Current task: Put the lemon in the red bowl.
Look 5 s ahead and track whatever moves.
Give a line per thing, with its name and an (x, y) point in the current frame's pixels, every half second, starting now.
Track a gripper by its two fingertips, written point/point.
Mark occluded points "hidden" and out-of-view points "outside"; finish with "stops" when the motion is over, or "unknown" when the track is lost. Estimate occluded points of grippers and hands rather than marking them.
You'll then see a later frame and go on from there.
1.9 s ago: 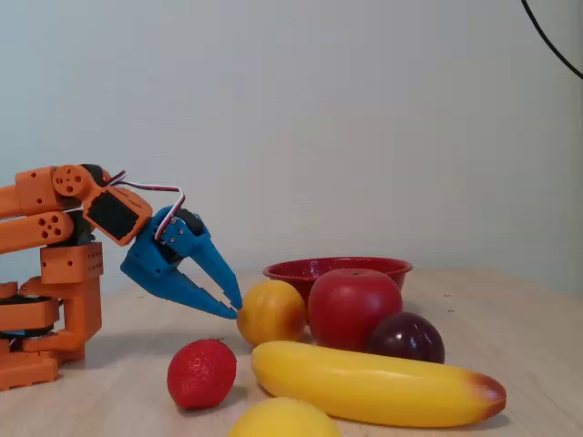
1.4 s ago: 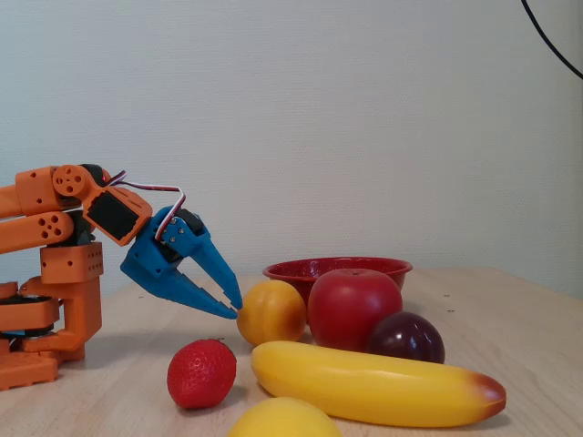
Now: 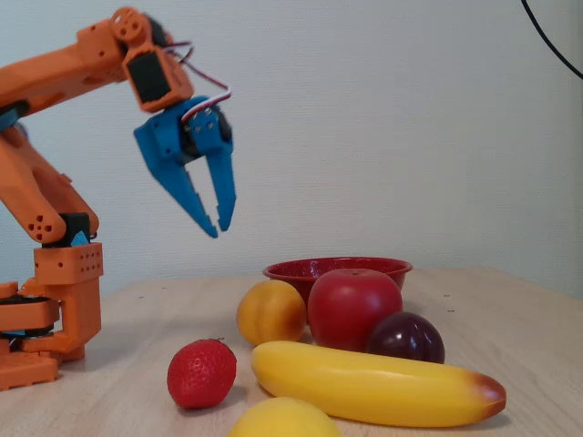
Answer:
blue gripper: (216, 237)/(224, 230) (213, 248)/(224, 242) (196, 298)/(218, 293) (150, 345)/(300, 287) (88, 425)/(327, 323) (98, 435)/(352, 347) (146, 435)/(401, 369) (168, 435)/(426, 384) (171, 435)/(436, 394) (174, 435)/(445, 402) (174, 435)/(441, 411)

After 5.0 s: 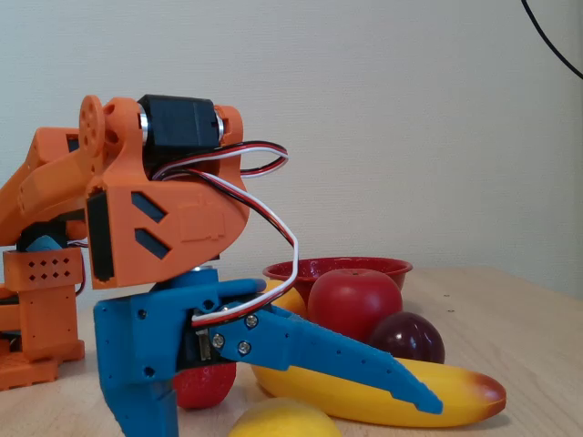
yellow lemon: (283, 435) (283, 435) (275, 435) (252, 435) (263, 435) (261, 435) (271, 348) (280, 260) (288, 226) (297, 207) (306, 217)
blue gripper: (174, 435)/(441, 411) (174, 435)/(430, 434) (174, 435)/(399, 435) (173, 435)/(366, 435) (186, 435)/(366, 435) (185, 435)/(363, 435) (210, 364)/(357, 355) (235, 291)/(351, 273) (257, 259)/(343, 235) (277, 236)/(335, 208) (294, 244)/(334, 212)

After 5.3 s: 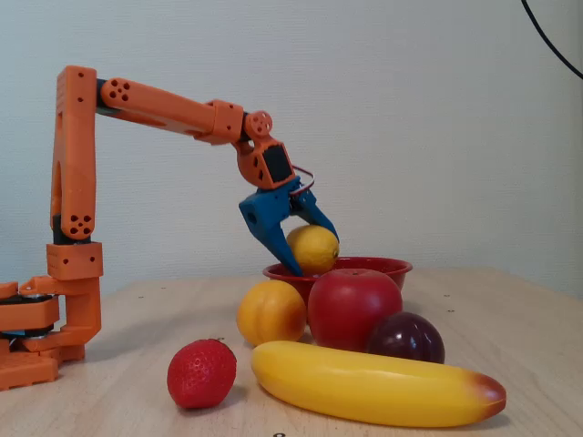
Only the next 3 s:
yellow lemon: (312, 250) (318, 286) (312, 289) stops
blue gripper: (302, 276)/(338, 243) (294, 285)/(343, 257) (308, 229)/(315, 223) (275, 209)/(281, 201) (239, 279)/(244, 269) (255, 292)/(265, 275) (234, 320)/(239, 310)

